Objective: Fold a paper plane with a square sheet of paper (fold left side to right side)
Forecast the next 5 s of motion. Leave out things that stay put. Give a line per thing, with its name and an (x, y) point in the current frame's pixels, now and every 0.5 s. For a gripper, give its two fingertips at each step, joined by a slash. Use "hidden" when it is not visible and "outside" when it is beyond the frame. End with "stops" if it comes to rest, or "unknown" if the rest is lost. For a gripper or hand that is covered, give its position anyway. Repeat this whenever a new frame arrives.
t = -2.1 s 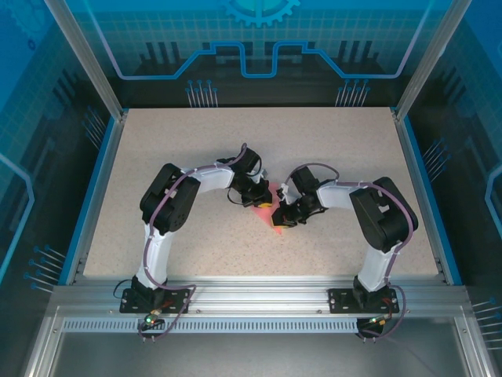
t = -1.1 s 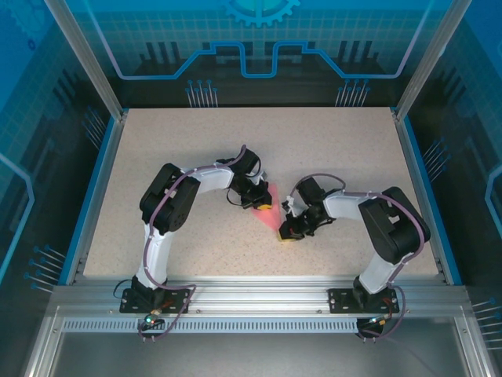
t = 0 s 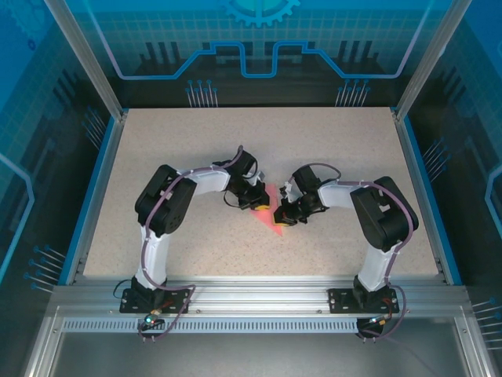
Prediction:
pink paper: (265, 206) (265, 206) (265, 206) (265, 206) (265, 206) (265, 206) (266, 206) (267, 207) (268, 208) (269, 207) (272, 169)
robot's left gripper: (268, 208)/(268, 207) (271, 211)/(272, 211) (270, 214)/(271, 214) (268, 208)/(268, 208) (258, 194)/(258, 194) (253, 185)/(253, 185) (242, 177)/(245, 176) (239, 185)/(246, 181) (259, 198)/(267, 195) (269, 192)/(269, 192) (272, 153)/(272, 153)
robot's right gripper: (275, 224)/(275, 224) (275, 224)/(275, 224) (275, 224)/(275, 224) (275, 224)/(275, 224) (275, 224)/(275, 224) (275, 224)/(275, 224) (276, 225)/(277, 226) (274, 201)/(281, 202) (284, 199)/(295, 202) (287, 192)/(301, 199) (288, 192)/(297, 200)

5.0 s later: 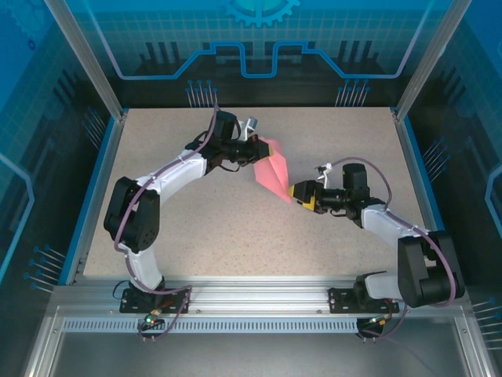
pink paper: (272, 169) (278, 165) (278, 171) (286, 171) (288, 162) (280, 184) (278, 198) (277, 204) stops
robot's left gripper: (272, 154)/(272, 154) (276, 149)/(276, 149) (276, 156)/(276, 156) (255, 158)/(267, 152) (203, 149)/(228, 145) (182, 153)/(209, 147) (189, 159)/(216, 153) (217, 172)/(237, 164) (248, 199)/(266, 191) (263, 194)/(266, 193) (264, 190)/(264, 190)
robot's right gripper: (288, 192)/(297, 201) (280, 189)/(284, 195) (285, 178)/(287, 180) (292, 181)/(293, 182) (295, 178)/(297, 177) (290, 190)/(291, 187) (279, 217)/(284, 205) (282, 219)/(299, 204) (296, 201)/(321, 198) (296, 200)/(319, 198) (292, 190)/(304, 192)

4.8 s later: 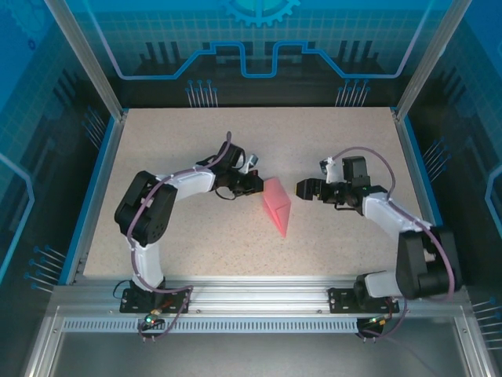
robot's left gripper: (264, 190)/(264, 190) (266, 192)/(266, 192) (267, 192)/(267, 192) (267, 193)/(267, 193) (252, 185)/(266, 187) (263, 211)/(280, 225) (265, 216)/(281, 232) (265, 217)/(278, 229) (269, 220)/(273, 224) (270, 223)/(273, 225) (267, 219)/(269, 219)
robot's right gripper: (296, 190)/(312, 192) (288, 188)/(297, 190) (282, 189)/(287, 191) (286, 192)/(288, 192) (288, 194)/(288, 194) (281, 188)/(281, 188) (281, 189)/(281, 189) (281, 190)/(281, 190) (282, 192)/(282, 192) (288, 183)/(294, 188) (303, 193)/(312, 199)

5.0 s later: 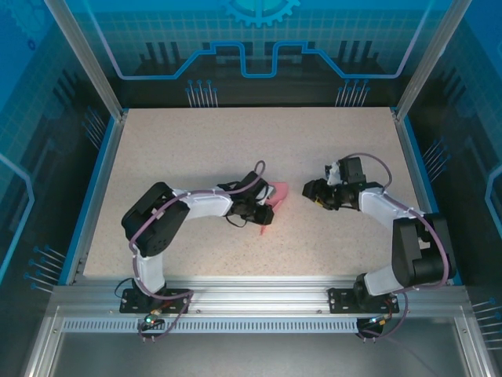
robot's left gripper: (267, 219)/(270, 220) (265, 216)/(266, 216) (262, 214)/(263, 213) (262, 212)/(264, 212) (261, 211)/(266, 210) (252, 201)/(259, 198) (257, 197)/(262, 194) (259, 196)/(260, 196) (257, 198)/(257, 198) stops
robot's right gripper: (303, 193)/(312, 199) (287, 197)/(295, 202) (272, 197)/(279, 201) (266, 194)/(272, 198) (265, 195)/(271, 198) (265, 195)/(271, 198) (265, 195)/(271, 198) (265, 195)/(271, 198) (265, 195)/(271, 199) (267, 191)/(271, 193) (263, 188)/(265, 189)

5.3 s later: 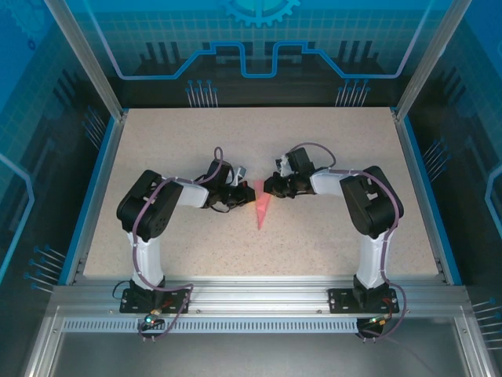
robot's left gripper: (256, 199)/(256, 199) (254, 199)/(256, 198) (253, 198)/(257, 197) (263, 211)/(266, 210) (262, 217)/(266, 216) (263, 221)/(263, 221) stops
robot's right gripper: (263, 190)/(265, 191) (265, 194)/(267, 195) (266, 195)/(268, 195) (266, 195)/(268, 195) (266, 195)/(268, 195) (267, 193)/(267, 193) (266, 197)/(266, 197) (263, 204)/(263, 204) (264, 203)/(264, 203) (273, 189)/(273, 189) (280, 180)/(280, 180)

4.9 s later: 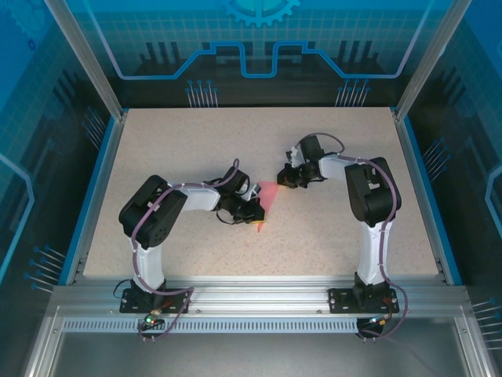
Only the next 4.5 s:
robot's left gripper: (264, 221)/(264, 221) (265, 222)/(265, 222) (265, 223)/(265, 223) (265, 221)/(265, 221) (266, 228)/(266, 228) (263, 231)/(263, 230) (262, 231)/(263, 231) (259, 232)/(260, 232) (255, 234)/(255, 234) (262, 226)/(263, 225)
robot's right gripper: (277, 184)/(277, 184) (288, 176)/(288, 176) (264, 197)/(264, 197) (264, 202)/(264, 202) stops

